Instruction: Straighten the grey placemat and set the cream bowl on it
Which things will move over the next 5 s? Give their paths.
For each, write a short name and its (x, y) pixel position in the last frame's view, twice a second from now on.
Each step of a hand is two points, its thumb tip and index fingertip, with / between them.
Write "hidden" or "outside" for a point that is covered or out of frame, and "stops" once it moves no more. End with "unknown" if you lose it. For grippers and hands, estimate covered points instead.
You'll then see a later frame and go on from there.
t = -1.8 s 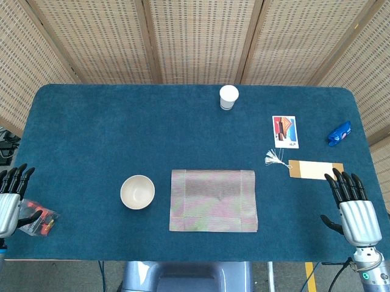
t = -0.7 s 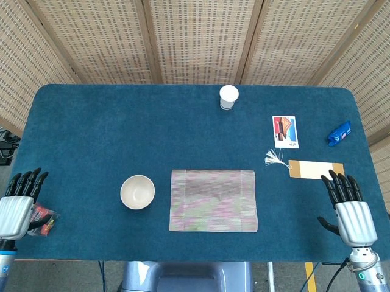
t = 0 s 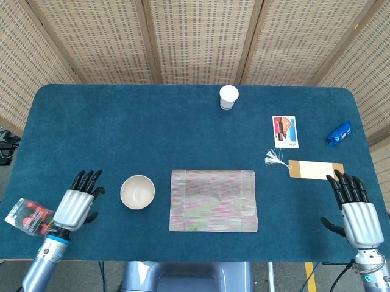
cream bowl: (138, 192) (138, 192) (138, 191) (138, 190) (127, 179) (115, 152) (102, 140) (93, 149) (91, 155) stops
left robot hand: (97, 213)/(104, 192) (118, 211)/(124, 195) (128, 209)/(134, 199) (128, 206)/(132, 200) (113, 192)/(118, 183) (102, 165)/(105, 156) (90, 152)/(93, 143) (85, 168)/(91, 147) (93, 186)/(101, 153) (118, 208)/(131, 177) (146, 229)/(165, 203)
right robot hand: (321, 218)/(327, 176) (324, 217)/(333, 174) (325, 217)/(335, 174) (324, 218)/(335, 174) (324, 217)/(335, 174) (330, 213)/(342, 170) (337, 210)/(350, 167) (338, 211)/(351, 168) (336, 214)/(349, 171) (335, 218)/(348, 174) (336, 218)/(350, 174)

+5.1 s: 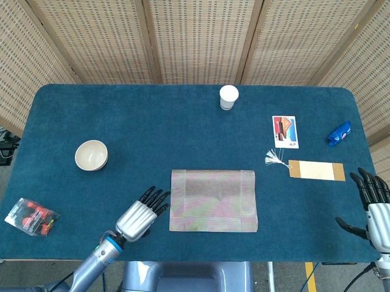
grey placemat: (213, 201) (213, 201) (213, 201) (213, 201) (213, 201) (213, 201) (213, 200) (212, 198) (209, 195) (206, 189) (202, 183)
left robot hand: (149, 231)/(169, 205) (162, 228)/(178, 207) (172, 226)/(185, 208) (175, 226)/(189, 209) (176, 225)/(189, 210) (177, 221)/(184, 212) (175, 217)/(183, 208) (171, 200)/(177, 190) (163, 175)/(168, 163) (157, 145)/(160, 133) (153, 131)/(155, 119)
right robot hand: (336, 218)/(350, 173) (337, 218)/(353, 173) (338, 218)/(354, 172) (337, 218)/(353, 172) (337, 218)/(353, 173) (337, 218)/(354, 172) (337, 219)/(353, 173) (340, 217)/(357, 171) (345, 214)/(365, 168) (347, 211)/(367, 166) (349, 209)/(370, 165)

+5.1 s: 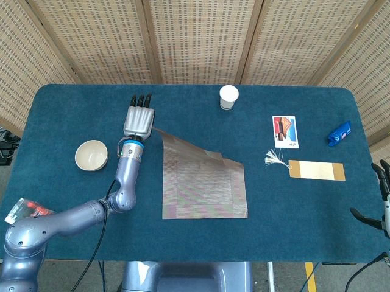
grey placemat: (201, 181) (202, 165) stops
left robot hand: (152, 128)/(154, 117) (150, 122)/(152, 112) (147, 126)/(150, 102) (117, 150)/(121, 115) (78, 189)/(76, 152) (63, 199)/(58, 162) (59, 200)/(53, 162) (58, 199)/(51, 160) stops
right robot hand: (350, 209)/(372, 164) (350, 209)/(371, 165) (349, 209)/(370, 165) (344, 209)/(361, 165) (338, 209)/(352, 165) (298, 212)/(299, 171) (259, 215)/(251, 177) (246, 219)/(234, 183) (243, 220)/(231, 183) (242, 219)/(231, 183) (239, 216)/(229, 179)

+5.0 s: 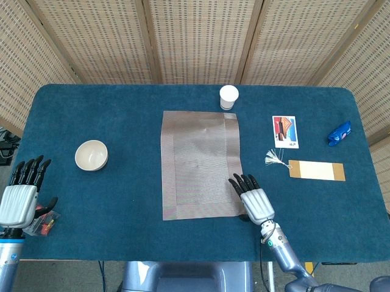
grey placemat: (202, 165) (202, 165) (201, 164) (201, 163) (202, 163) (202, 163) (202, 163) (202, 163) (202, 163) (208, 165) (228, 174)
left robot hand: (57, 198)/(50, 160) (58, 198)/(52, 161) (59, 199)/(54, 162) (60, 200)/(56, 162) (61, 201)/(57, 163) (61, 200)/(57, 163) (61, 200)/(57, 163) (61, 200)/(57, 162) (61, 200)/(57, 162) (62, 200)/(57, 163) (63, 202)/(60, 165)
right robot hand: (239, 216)/(229, 179) (235, 212)/(227, 180) (235, 209)/(232, 193) (237, 207)/(235, 194) (241, 206)/(239, 194) (242, 205)/(239, 197) (241, 205)/(239, 199) (241, 206)/(240, 202) (241, 206)/(240, 202) (252, 205)/(252, 200) (283, 202)/(283, 196)

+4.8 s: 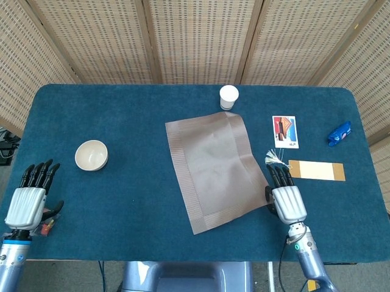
grey placemat: (217, 170) (243, 180) (258, 181) (261, 181) stops
left robot hand: (63, 201)/(60, 164) (64, 202)/(61, 165) (64, 203)/(62, 165) (66, 201)/(62, 164) (79, 189)/(79, 148) (118, 169)/(130, 132) (164, 162)/(177, 134) (185, 163)/(197, 139) (197, 164)/(208, 144) (202, 165)/(213, 146) (205, 165)/(214, 150)
right robot hand: (268, 206)/(268, 200) (307, 195)/(307, 189) (324, 183)/(325, 176) (333, 182)/(345, 147) (337, 188)/(356, 146) (339, 191)/(360, 148) (345, 190)/(370, 146) (347, 189)/(373, 145) (349, 188)/(376, 144) stops

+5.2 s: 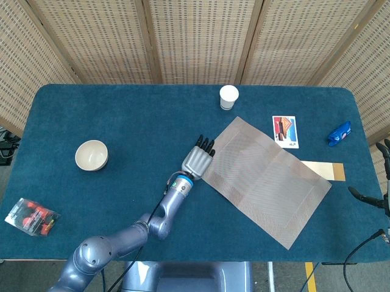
grey placemat: (262, 181) (264, 182) (258, 182) (246, 182) (224, 188) (207, 195) (205, 196) stops
left robot hand: (207, 164)/(214, 151) (210, 167)/(216, 156) (205, 168)/(211, 158) (192, 172)/(198, 161) (172, 189)/(179, 178) (149, 205)/(159, 190) (128, 206)/(144, 179) (89, 190)/(99, 158) (68, 184)/(73, 159) (74, 180)/(79, 159) (85, 178)/(88, 159)
right robot hand: (349, 187)/(377, 144) (347, 189)/(373, 145) (347, 190)/(371, 147) (342, 192)/(365, 149) (336, 196)/(356, 152) (329, 199)/(345, 156) (323, 201)/(336, 158) (318, 203)/(329, 161) (317, 204)/(327, 162) stops

